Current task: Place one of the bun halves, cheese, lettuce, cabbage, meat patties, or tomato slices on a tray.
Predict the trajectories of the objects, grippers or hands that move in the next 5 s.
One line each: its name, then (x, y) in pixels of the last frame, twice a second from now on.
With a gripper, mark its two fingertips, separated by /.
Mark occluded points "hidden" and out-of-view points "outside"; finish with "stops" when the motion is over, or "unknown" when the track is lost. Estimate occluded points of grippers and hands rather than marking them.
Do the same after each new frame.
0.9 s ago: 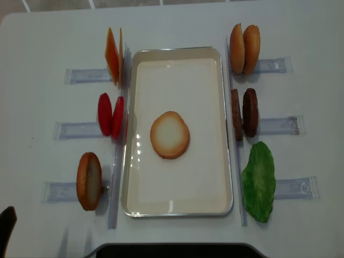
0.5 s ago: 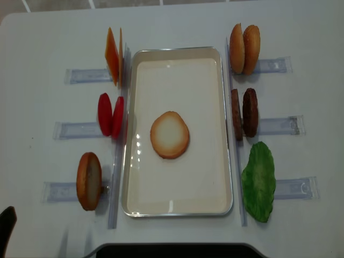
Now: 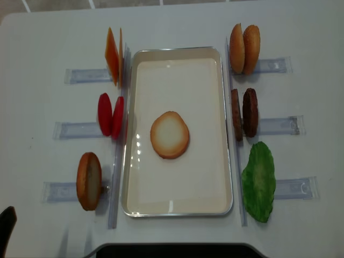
green lettuce leaf: (260, 182) (260, 182) (260, 182) (260, 182) (260, 182) (261, 182) (250, 152) (210, 114) (162, 122) (146, 128) (153, 132)
left black gripper: (12, 207)/(0, 207) (12, 207)/(0, 207) (12, 207)/(0, 207) (10, 207)/(0, 207) (7, 207)/(0, 207) (4, 206)/(0, 206) (2, 206)/(0, 206) (2, 206)/(0, 206) (0, 206)/(0, 206) outside outside
right black gripper: outside outside outside outside outside (258, 165)/(274, 164) (248, 130)/(254, 131) (207, 96)/(211, 98) (160, 104)/(164, 106) (143, 111)/(147, 113) (150, 112)/(154, 114)

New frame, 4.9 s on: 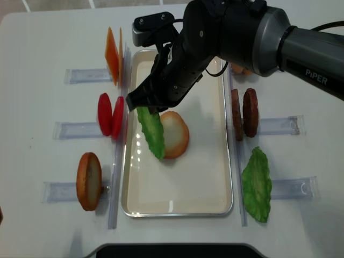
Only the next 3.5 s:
green lettuce leaf: (152, 131) (159, 135) (163, 140) stops
right black gripper: (148, 112)/(152, 114) (157, 113)/(161, 115) (163, 111)/(170, 112) (238, 64)/(254, 66) (312, 18)/(338, 19) outside outside outside

